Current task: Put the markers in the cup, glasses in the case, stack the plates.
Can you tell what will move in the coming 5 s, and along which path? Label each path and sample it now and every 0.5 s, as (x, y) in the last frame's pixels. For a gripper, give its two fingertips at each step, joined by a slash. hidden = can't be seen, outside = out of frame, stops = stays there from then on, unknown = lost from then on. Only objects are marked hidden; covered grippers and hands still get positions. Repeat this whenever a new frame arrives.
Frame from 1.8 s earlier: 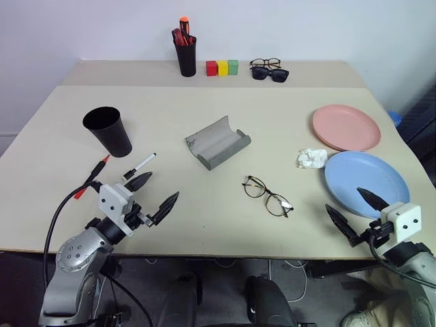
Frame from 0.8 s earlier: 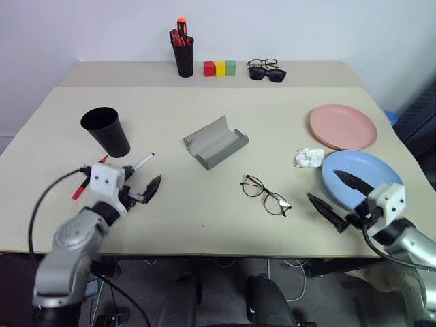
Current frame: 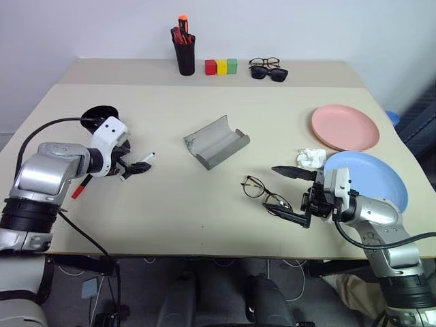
white marker with black cap: (139, 167) (143, 169) (127, 121) (101, 75) (92, 87) (99, 98) hidden hidden hidden hidden hidden
red and black marker: (92, 177) hidden hidden (92, 177) hidden hidden (84, 178) (84, 178) (86, 179) (88, 160) (97, 104)
left gripper: (131, 151)/(151, 166) (139, 160)/(150, 168) (125, 119)/(132, 121) (99, 76)/(104, 76) (90, 86)/(95, 86) (96, 100)/(110, 103) (75, 144)/(101, 150) (66, 176)/(87, 181) (85, 166)/(97, 170) (92, 143)/(99, 145) (94, 86)/(100, 87)
right gripper: (262, 203)/(271, 168) (262, 202)/(273, 168) (259, 193)/(271, 160) (255, 184)/(269, 152) (254, 182)/(268, 151) (255, 184)/(269, 153) (254, 187)/(268, 156) (252, 190)/(265, 160) (254, 190)/(267, 161) (254, 184)/(268, 154) (251, 170)/(266, 139)

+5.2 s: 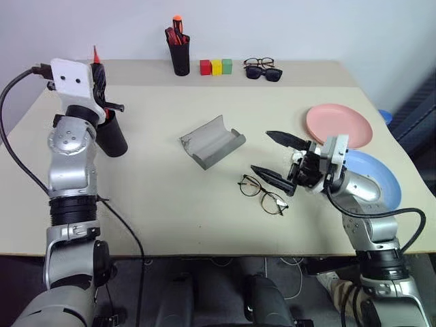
white marker with black cap: hidden hidden hidden (107, 131) (107, 131) (107, 131) (118, 128) stops
red and black marker: (101, 82) (100, 95) (107, 112) (113, 125) (113, 125) (113, 125) (124, 123) stops
grey folding glasses case: (211, 142) (211, 142) (211, 142) (211, 142) (215, 142) (198, 163) (210, 189) (236, 176) (240, 180) stops
round thin-framed glasses: (263, 195) (263, 195) (263, 195) (263, 195) (263, 195) (263, 195) (270, 197) (282, 198) stops
blue plate: (358, 182) (358, 182) (358, 182) (358, 182) (358, 182) (358, 182) (371, 188) stops
crumpled white tissue: (305, 157) (305, 157) (305, 157) (305, 157) (305, 157) (305, 157) (317, 160) stops
left gripper: (94, 63)/(101, 63) (118, 80)/(128, 84) (157, 100)/(170, 109) (202, 132)/(217, 144) (221, 154)/(225, 159) (195, 181)/(200, 186) (198, 207)/(201, 213) (229, 195)/(232, 200) (231, 198)/(234, 204) (232, 198)/(235, 204) (221, 190)/(224, 202)
right gripper: (250, 165)/(266, 132) (253, 165)/(269, 132) (262, 166)/(280, 135) (275, 168)/(296, 139) (283, 171)/(307, 144) (283, 174)/(307, 146) (283, 176)/(307, 149) (285, 176)/(310, 150) (290, 186)/(314, 160) (327, 225)/(352, 198) (308, 216)/(328, 195)

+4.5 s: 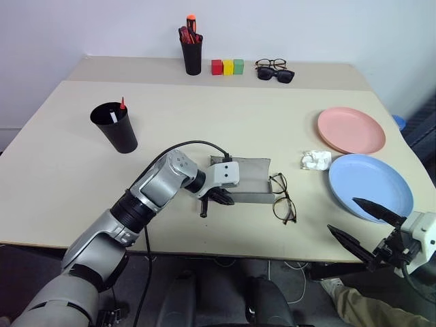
white marker with black cap: (118, 128) (116, 129) (115, 129) (114, 129) (114, 129) (114, 129) (114, 129) (114, 129) (112, 130) (106, 130) (106, 130)
red and black marker: (124, 123) (122, 123) (120, 123) (119, 123) (119, 123) (119, 123) (119, 123) (119, 123) (117, 124) (112, 125) (112, 125)
grey folding glasses case: (241, 180) (240, 180) (239, 179) (237, 178) (236, 178) (236, 178) (236, 178) (229, 179) (217, 179) (213, 179) (213, 179)
round thin-framed glasses: (283, 198) (283, 198) (282, 197) (280, 197) (279, 196) (278, 195) (277, 193) (280, 193) (270, 182) (230, 153) (223, 167)
blue plate: (371, 188) (369, 187) (367, 186) (366, 185) (366, 185) (366, 185) (366, 185) (366, 185) (364, 184) (361, 181) (361, 181)
crumpled white tissue: (317, 160) (315, 159) (313, 159) (312, 158) (312, 158) (312, 158) (312, 158) (312, 158) (311, 157) (307, 155) (307, 155)
left gripper: (232, 198)/(235, 204) (221, 190)/(224, 202) (210, 183)/(213, 201) (202, 180)/(206, 200) (199, 178)/(204, 198) (199, 178)/(204, 198) (198, 181)/(205, 201) (197, 182)/(203, 201) (185, 179)/(192, 199) (157, 176)/(164, 196) (149, 189)/(151, 211)
right gripper: (327, 225)/(352, 198) (308, 216)/(328, 195) (290, 206)/(303, 192) (278, 201)/(286, 190) (276, 199)/(284, 190) (274, 197)/(281, 191) (272, 196)/(279, 190) (277, 196)/(283, 191) (270, 185)/(273, 182) (230, 160)/(232, 156) (223, 173)/(226, 168)

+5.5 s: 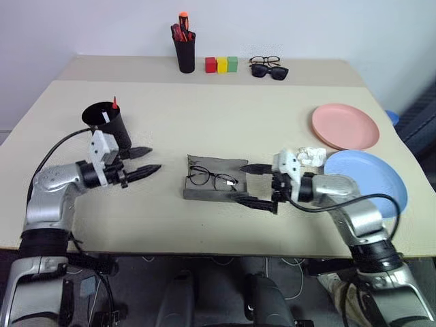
grey folding glasses case: (217, 179) (217, 179) (218, 183) (222, 194) (234, 183) (236, 184) (237, 183) (235, 185) (232, 190) stops
round thin-framed glasses: (213, 179) (213, 179) (213, 179) hidden (233, 185) (236, 185) (237, 185) (236, 185) hidden hidden hidden
blue plate: (366, 185) (366, 185) (367, 185) (369, 187) (367, 182) (379, 188) (379, 194) (376, 193) stops
left gripper: (153, 149)/(162, 166) (192, 134)/(195, 138) (211, 159)/(213, 161) (206, 202)/(208, 206) (246, 144)/(253, 173) (236, 124)/(246, 146) (231, 137)/(233, 140) (236, 152)/(238, 156) (226, 165)/(228, 169) (243, 154)/(244, 163) (261, 155)/(261, 187)
right gripper: (234, 199)/(239, 168) (283, 217)/(299, 187) (295, 212)/(317, 185) (296, 200)/(322, 178) (317, 194)/(346, 180) (310, 191)/(338, 175) (304, 200)/(333, 176) (311, 222)/(339, 195) (311, 220)/(339, 195) (314, 207)/(342, 189) (319, 200)/(344, 187)

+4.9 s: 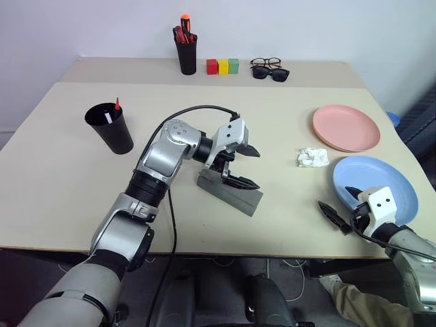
blue plate: (375, 191) (375, 187) (365, 156) (355, 124) (342, 118) (343, 123) stops
left gripper: (260, 156)/(260, 187) (262, 153)/(264, 185) (256, 151)/(261, 181) (250, 148)/(259, 178) (240, 148)/(252, 176) (235, 152)/(248, 180) stops
right gripper: (317, 201)/(345, 187) (326, 195)/(340, 188) (322, 164)/(333, 158) (318, 134)/(326, 129) (307, 126)/(316, 116) (287, 153)/(297, 144) (294, 158)/(298, 154) (306, 142)/(309, 139) (305, 150)/(318, 144) (298, 163)/(319, 151) (308, 166)/(318, 161)

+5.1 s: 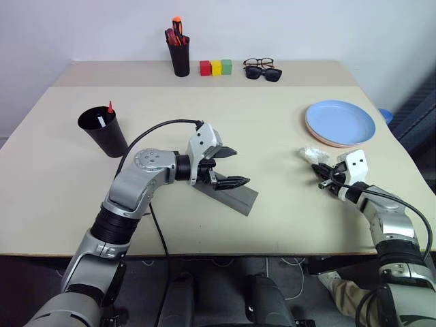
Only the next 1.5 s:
crumpled white tissue: (314, 155) (335, 92) (329, 114) (325, 127)
left gripper: (238, 153)/(250, 180) (232, 153)/(247, 178) (211, 152)/(230, 173) (189, 155)/(211, 174)
right gripper: (311, 166)/(318, 163) (332, 102)/(339, 99) (326, 127)/(341, 116) (322, 168)/(339, 153)

